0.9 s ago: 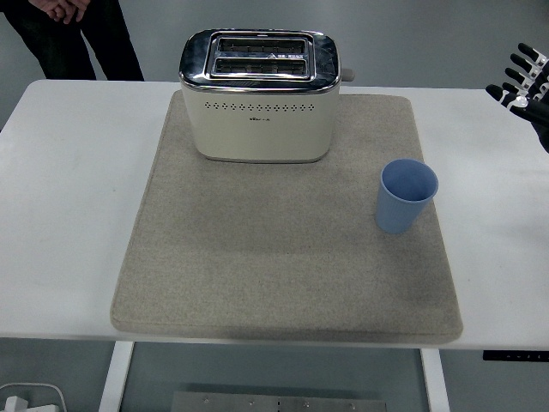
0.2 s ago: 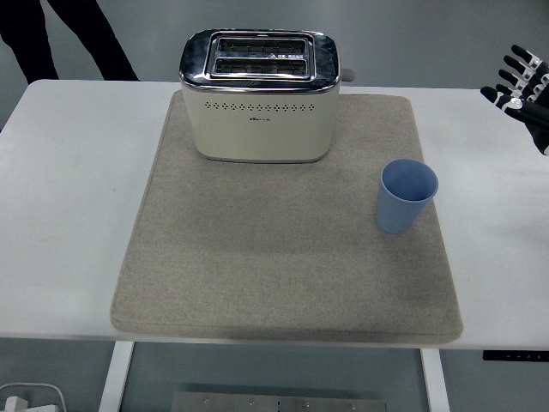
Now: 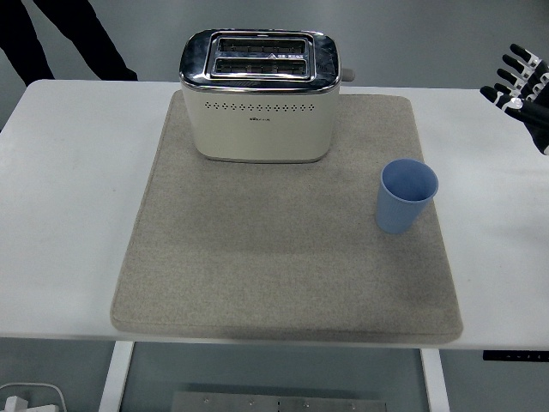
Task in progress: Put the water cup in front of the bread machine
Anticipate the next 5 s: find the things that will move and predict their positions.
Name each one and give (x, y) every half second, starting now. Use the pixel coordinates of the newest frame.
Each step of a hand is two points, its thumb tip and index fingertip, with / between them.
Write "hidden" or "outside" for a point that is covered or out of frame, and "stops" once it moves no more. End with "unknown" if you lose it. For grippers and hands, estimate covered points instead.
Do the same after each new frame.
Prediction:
blue plastic cup: (405, 194) (405, 194) (405, 194) (405, 194) (405, 194) (405, 194) (405, 194) (405, 194) (404, 194) (399, 193) (394, 190)
black and white robot hand: (481, 89)/(511, 46) (470, 93)/(500, 51) (487, 86)/(519, 53) (486, 124)/(515, 79) (485, 194)/(503, 136) (464, 233)/(478, 173) (435, 235)/(448, 172) (415, 228)/(426, 162) (396, 222)/(405, 156) (382, 218)/(387, 156) (377, 216)/(383, 160)

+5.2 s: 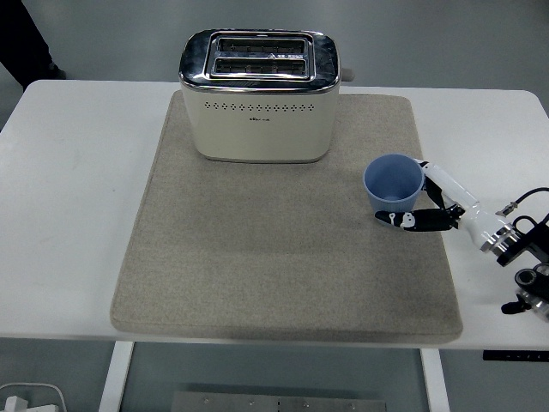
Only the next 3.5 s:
blue plastic cup: (393, 188) (403, 160) (336, 166) (266, 170) (258, 162) (260, 165) (262, 172) (267, 172)
black and white robot hand: (376, 215)/(385, 161) (383, 185)/(396, 134) (317, 190)/(330, 137) (247, 192)/(259, 142) (239, 182)/(252, 133) (240, 184)/(253, 133) (241, 185)/(252, 125) (248, 179)/(258, 119)

